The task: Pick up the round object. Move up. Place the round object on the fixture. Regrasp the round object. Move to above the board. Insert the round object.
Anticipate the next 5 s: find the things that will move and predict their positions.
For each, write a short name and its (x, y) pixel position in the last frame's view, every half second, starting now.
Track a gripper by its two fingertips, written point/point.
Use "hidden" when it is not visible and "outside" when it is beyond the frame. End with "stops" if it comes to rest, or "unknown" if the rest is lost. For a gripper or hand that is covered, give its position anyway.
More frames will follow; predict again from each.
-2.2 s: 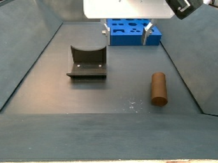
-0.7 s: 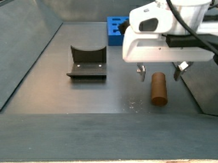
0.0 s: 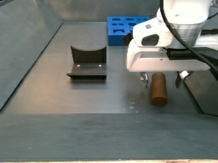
brown cylinder: (159, 89) (160, 89) (160, 90) (161, 90) (164, 84) (167, 73) (174, 60) (178, 45) (165, 34) (141, 24) (124, 19)
gripper: (147, 87)/(175, 87) (152, 87)/(165, 87) (153, 88)/(165, 88) (154, 86)/(166, 86) (155, 81)/(168, 81) (158, 70)/(172, 70) (163, 58)/(178, 58) (169, 41)/(187, 41) (151, 30)/(166, 30) (131, 22)/(143, 22) (116, 17)/(127, 17)

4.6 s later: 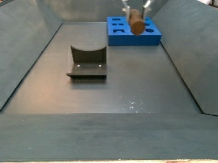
brown cylinder: (136, 22) (121, 19) (110, 18) (101, 21) (92, 23) (87, 29) (87, 43) (88, 57) stops
gripper: (127, 20)/(139, 20) (113, 17)/(124, 17) (102, 16)/(114, 16) (93, 19)/(107, 19) (84, 21)/(98, 20) (81, 34)/(95, 34) (82, 55)/(94, 54) (82, 57)/(93, 57) (73, 53)/(99, 53) (69, 34)/(98, 34) (68, 13)/(97, 12)

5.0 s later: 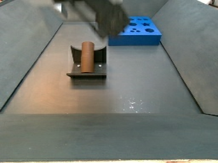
gripper: (68, 13)/(97, 12) (71, 4)/(99, 2) (72, 5)/(100, 3) (72, 7)/(100, 3) (72, 8)/(100, 4) (71, 8)/(100, 4) (71, 8)/(100, 4) (71, 6)/(101, 4) (71, 5)/(101, 4) (71, 4)/(102, 2) (74, 19)/(104, 16)

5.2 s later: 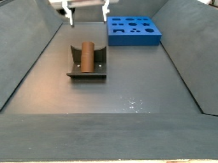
brown cylinder: (88, 57) (88, 57) (88, 56) (92, 52) (95, 47) (103, 31) (110, 12) (115, 3) (119, 0) stops
gripper: (76, 28)/(104, 25) (77, 45)/(103, 43) (77, 55)/(102, 53) (83, 57)/(98, 56) (90, 49)/(101, 48) (98, 32)/(111, 31) (103, 9)/(117, 9) (109, 0)/outside outside stops

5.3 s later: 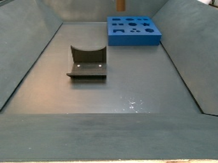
brown cylinder: (121, 0) (123, 0) (130, 2) (131, 5) (133, 12) (131, 15) (130, 18) (126, 21) stops
blue board with shaped holes: (134, 31) (134, 31) (134, 31) (134, 31) (134, 31) (132, 31) (131, 31) (127, 33) (127, 33) (128, 32) (129, 31)
gripper: outside outside outside (127, 2)/(135, 1) (128, 8)/(136, 7) (127, 13)/(135, 13) (126, 15)/(134, 15) (122, 19)/(130, 19) stops

